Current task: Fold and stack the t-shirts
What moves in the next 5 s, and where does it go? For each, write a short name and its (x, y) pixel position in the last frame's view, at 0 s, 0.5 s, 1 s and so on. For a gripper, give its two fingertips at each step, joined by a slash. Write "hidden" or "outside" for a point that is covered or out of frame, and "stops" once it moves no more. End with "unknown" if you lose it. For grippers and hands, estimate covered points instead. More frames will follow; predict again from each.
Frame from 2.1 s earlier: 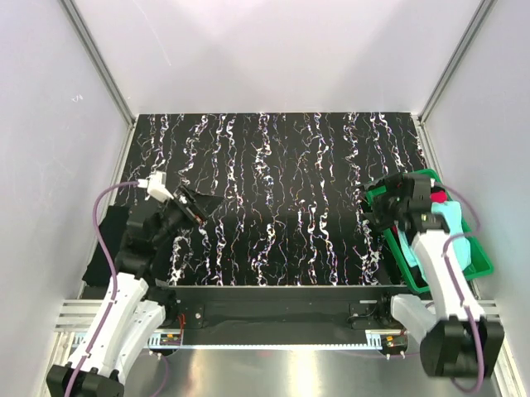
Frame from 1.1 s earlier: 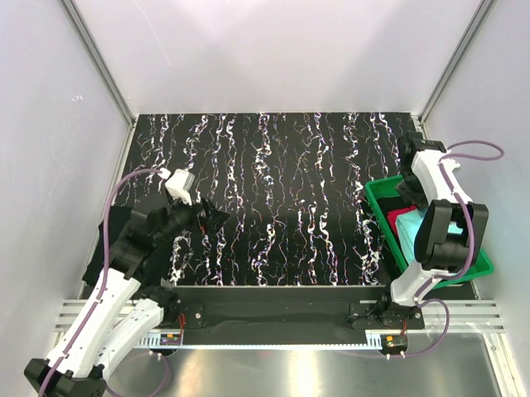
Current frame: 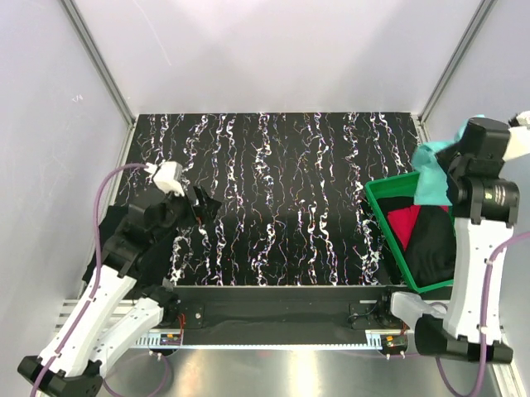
turquoise t-shirt: (443, 165) (318, 169) (286, 218) (286, 218) (286, 218) (286, 218) (285, 218) (285, 218) (267, 209) (238, 196) (248, 205)
robot's left gripper: (192, 202)/(220, 202) (194, 199)/(217, 194) (238, 230)/(257, 226) (243, 236)/(259, 231) (249, 234)/(257, 231) (251, 232)/(255, 230) (249, 234)/(252, 232) (250, 232)/(251, 231) (245, 191)/(246, 190) (239, 135)/(239, 135) (279, 192)/(280, 192)
robot's right gripper: (447, 149)/(447, 149) (330, 151)/(330, 154) (326, 221)/(338, 233) (328, 204)/(343, 212) (290, 162)/(308, 164) (264, 155)/(278, 153) (262, 170)/(272, 168) (272, 170)/(273, 169) (279, 135)/(279, 135) (304, 62)/(307, 62) (291, 134)/(307, 131)

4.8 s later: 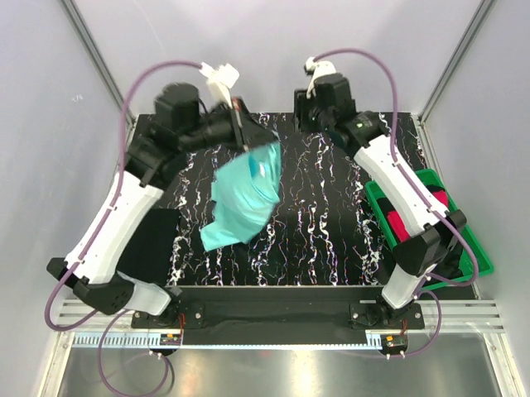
turquoise t-shirt: (245, 198) (252, 218) (259, 238) (256, 235) (259, 166) (335, 153) (282, 193) (247, 212) (246, 212) (246, 210) (248, 204)
robot's left gripper: (275, 137)/(276, 137) (245, 267)/(245, 267) (239, 272)/(240, 272) (238, 273)/(238, 273) (229, 214)/(230, 214) (242, 179)/(242, 179) (201, 203)/(202, 203) (178, 222)/(179, 222) (174, 229)/(193, 222) (207, 243)/(224, 236) (207, 241)/(227, 233)
robot's right gripper: (291, 118)/(305, 117) (278, 156)/(294, 154) (231, 229)/(250, 223) (245, 221)/(245, 221) (285, 119)/(285, 119) (386, 78)/(386, 78) (274, 115)/(278, 115) (285, 181)/(301, 183) (307, 240)/(322, 244) (307, 240)/(317, 244) (333, 201)/(334, 201)

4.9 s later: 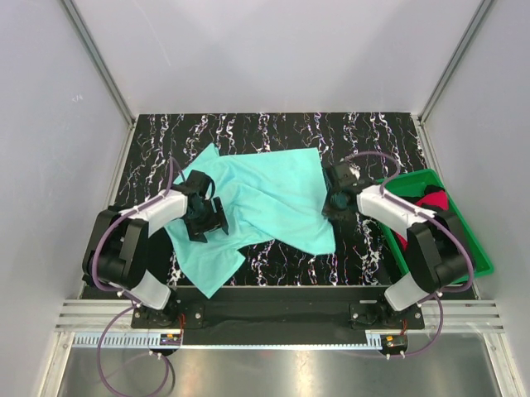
turquoise t-shirt: (248, 207) (251, 198) (251, 197) (251, 197) (251, 198) (252, 198) (253, 197) (252, 196) (255, 184) (235, 170) (220, 194)
robot's left gripper: (207, 241)/(227, 233) (209, 232)/(230, 224) (198, 226)/(217, 218) (192, 283)/(206, 270) (201, 287)/(209, 279) (203, 260)/(203, 260) (207, 246)/(207, 246) (207, 239)/(207, 239) (200, 213)/(200, 213) (159, 134)/(159, 134) (84, 130)/(84, 130)
robot's right gripper: (326, 216)/(326, 216) (333, 170)/(347, 174) (338, 201)/(354, 206) (335, 211)/(341, 213) (334, 212)/(342, 215) (332, 212)/(340, 217) (336, 215)/(344, 221) (336, 212)/(341, 217) (339, 201)/(339, 201) (344, 160)/(344, 160) (393, 173)/(393, 173)

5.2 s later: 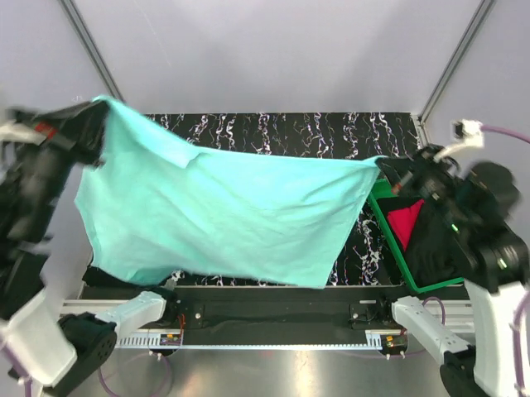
turquoise t-shirt: (215, 211) (269, 223) (269, 189) (266, 193) (265, 196) (265, 199) stops
robot's left gripper: (113, 95)/(113, 95) (221, 125)/(221, 125) (215, 119)/(215, 119) (210, 135)/(210, 135) (203, 149)/(203, 149) (202, 166)/(202, 166) (201, 173)/(201, 173) (196, 178)/(198, 177) (184, 163)/(195, 157) (203, 164)/(207, 162) (192, 164)/(204, 157)
robot's right gripper: (377, 155)/(377, 155) (352, 150)/(352, 150) (352, 155)/(352, 155) (347, 149)/(347, 149) (347, 156)/(347, 156) (349, 161)/(349, 161) (349, 166)/(349, 166) (349, 168)/(349, 168) (346, 152)/(357, 156) (341, 149)/(342, 149) (347, 153)/(352, 156)

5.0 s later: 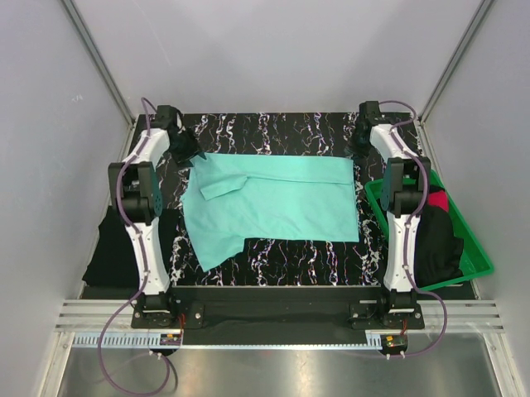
robot's left gripper: (192, 164)/(204, 157) (216, 192)/(224, 185) (198, 187)/(207, 176) (198, 197)/(209, 186) (204, 196)/(211, 188) (209, 187)/(210, 185) (202, 196)/(210, 186) (203, 203)/(211, 193) (207, 195)/(208, 194) (206, 187)/(206, 187) (204, 193)/(204, 193)
robot's right gripper: (347, 153)/(352, 156) (321, 157)/(332, 164) (250, 188)/(258, 193) (240, 182)/(247, 186) (241, 183)/(248, 187) (242, 184)/(248, 187) (238, 180)/(244, 183) (239, 181)/(241, 181) (240, 182)/(240, 182) (240, 178)/(240, 178) (243, 181)/(243, 181)

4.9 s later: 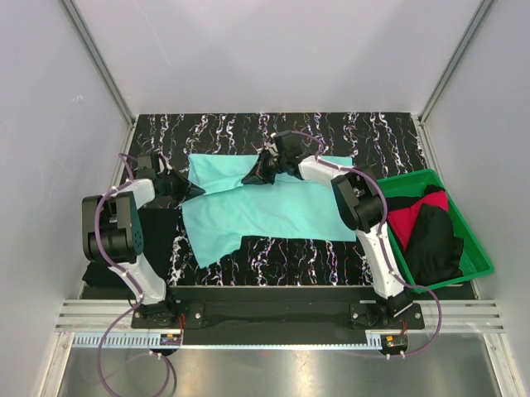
robot's left gripper: (204, 191)/(204, 191) (196, 199)/(202, 190) (185, 165)/(196, 157) (188, 164)/(196, 158) (193, 159)/(196, 156) (190, 152)/(190, 152) (183, 163)/(188, 158) (204, 173)/(209, 168) (204, 173)/(212, 166) (190, 226)/(199, 218) (188, 265)/(196, 257)
robot's right gripper: (243, 182)/(243, 182) (250, 193)/(253, 196) (278, 184)/(287, 187) (308, 178)/(315, 181) (309, 181)/(316, 184) (311, 179)/(318, 183) (329, 174)/(337, 178) (333, 161)/(342, 165) (336, 155)/(346, 158) (335, 191)/(345, 195) (332, 227)/(342, 231)

